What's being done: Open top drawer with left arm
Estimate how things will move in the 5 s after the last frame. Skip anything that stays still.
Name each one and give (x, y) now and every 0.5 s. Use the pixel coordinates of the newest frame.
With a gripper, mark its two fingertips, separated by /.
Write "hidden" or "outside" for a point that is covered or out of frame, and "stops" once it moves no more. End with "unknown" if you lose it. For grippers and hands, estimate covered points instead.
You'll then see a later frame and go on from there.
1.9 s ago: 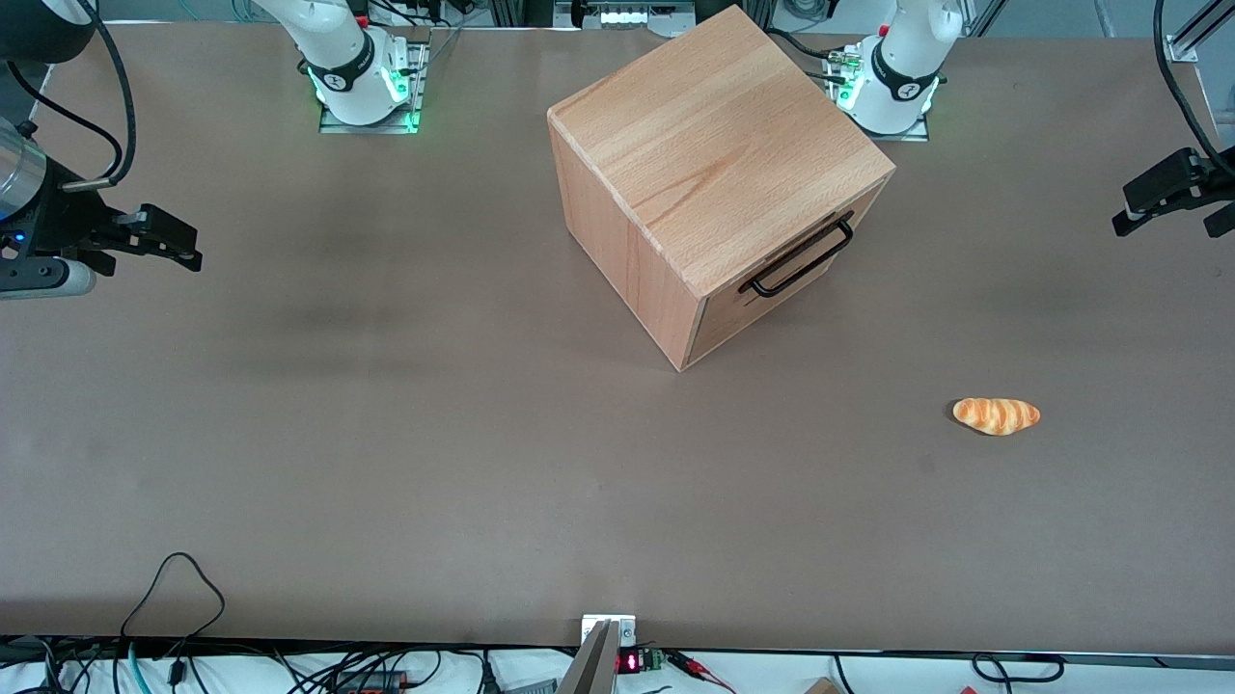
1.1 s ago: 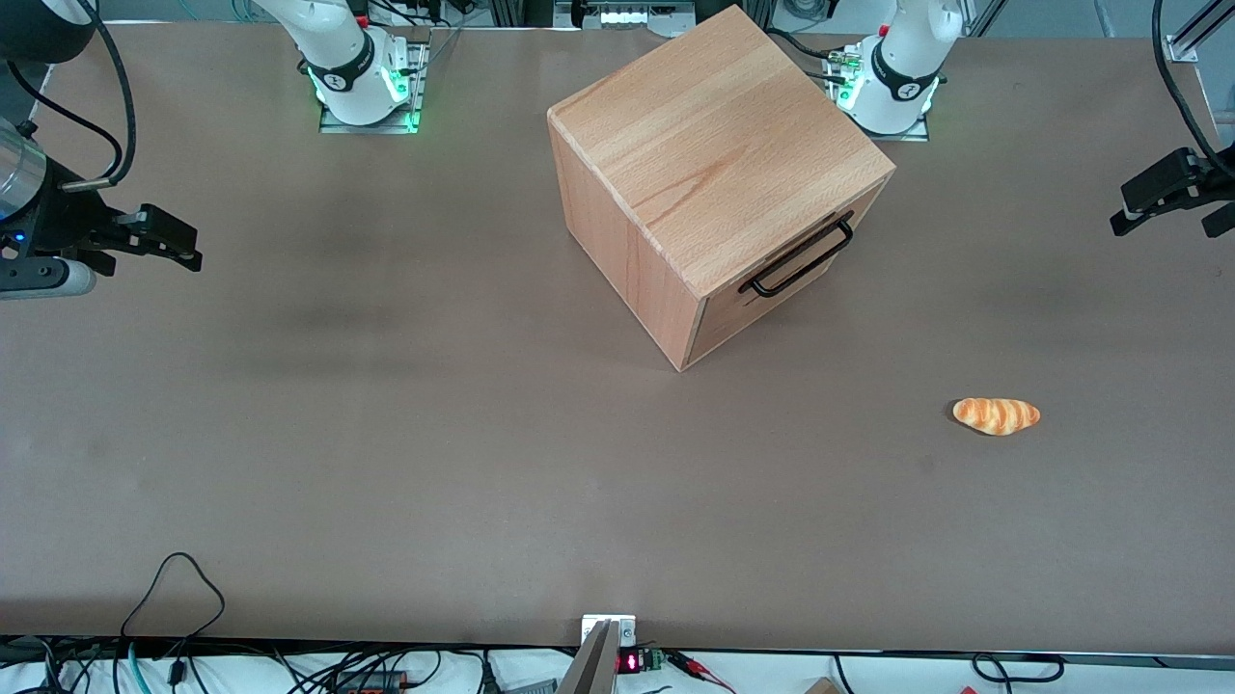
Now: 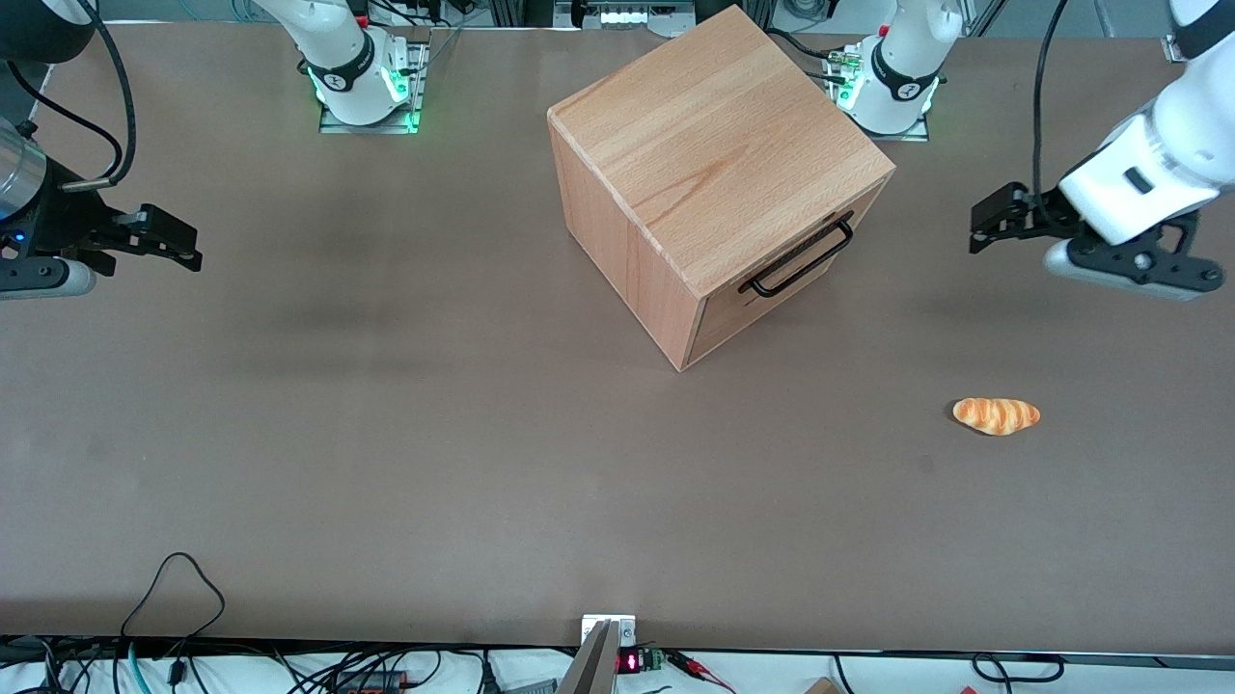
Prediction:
gripper: (975, 246)/(1053, 261) (896, 253)/(967, 279) (861, 261)/(913, 310) (832, 269)/(870, 323) (814, 266)/(849, 319) (807, 263)/(840, 315) (803, 264)/(835, 316) (796, 268)/(828, 319) (794, 269)/(825, 320) (795, 273)/(826, 324) (801, 281)/(834, 331)

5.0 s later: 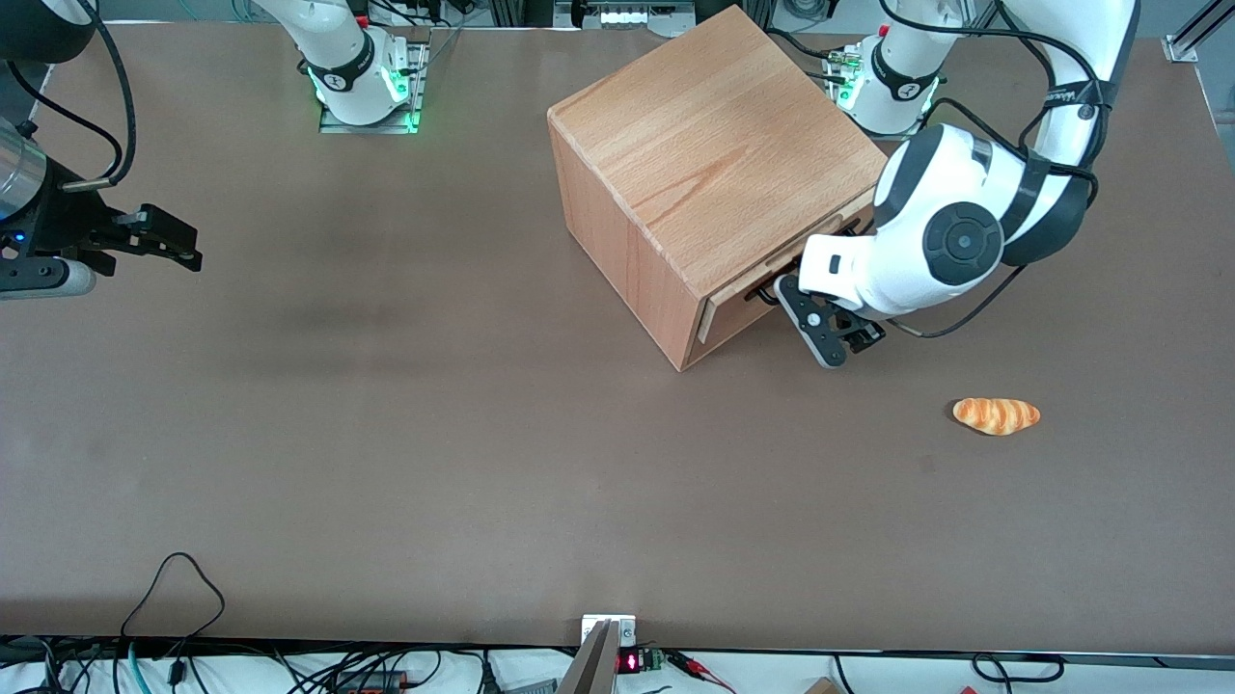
wooden top drawer with black handle: (739, 193) (755, 215) (770, 233) (781, 248) (794, 265) (805, 279) (814, 290) (822, 299) stops
gripper: (802, 282)/(835, 332) (825, 305)/(862, 355) (841, 326)/(878, 377) (854, 343)/(892, 393) (872, 363)/(914, 412) (886, 378)/(929, 427) (897, 388)/(941, 436) (907, 398)/(954, 445) (910, 401)/(957, 448) (911, 399)/(957, 447) (918, 385)/(964, 433)

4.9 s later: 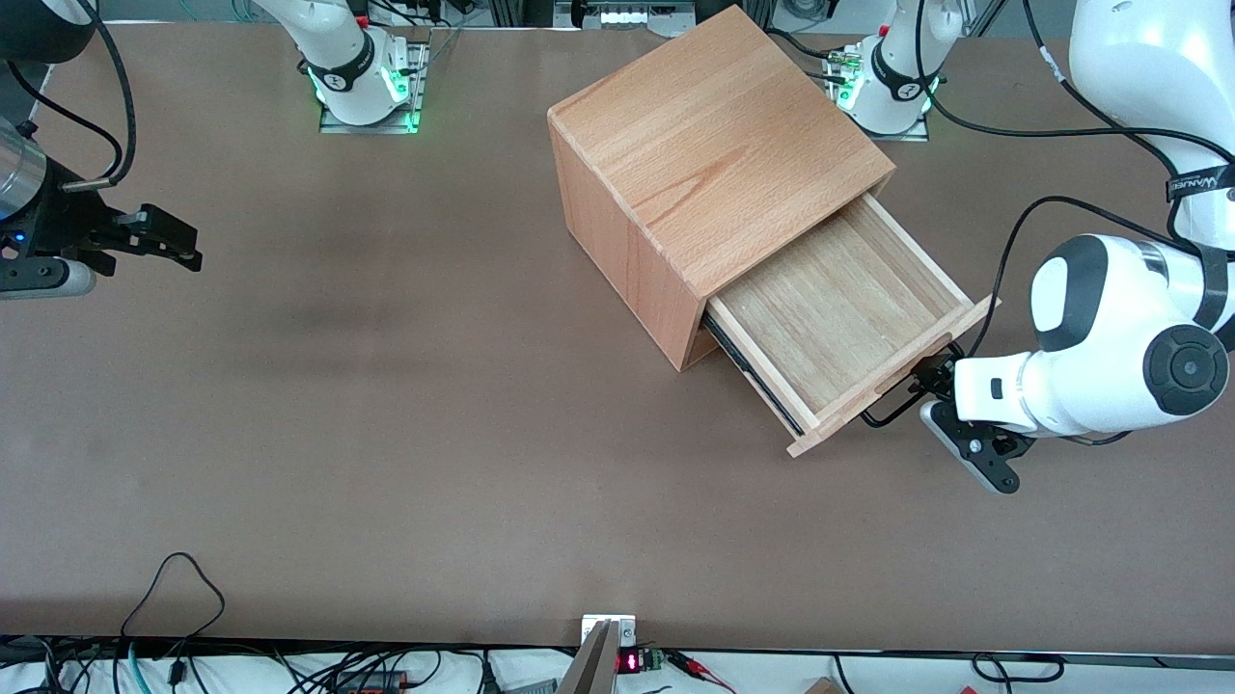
gripper: (917, 389)/(962, 436) (920, 381)/(965, 428) (922, 377)/(967, 425) (934, 374)/(981, 424) (955, 381)/(1007, 431) (1000, 378)/(1065, 418) (1029, 356)/(1102, 379) (1076, 299)/(1157, 315) (1109, 285)/(1193, 293) (1132, 260)/(1217, 264) (1110, 247)/(1197, 251)

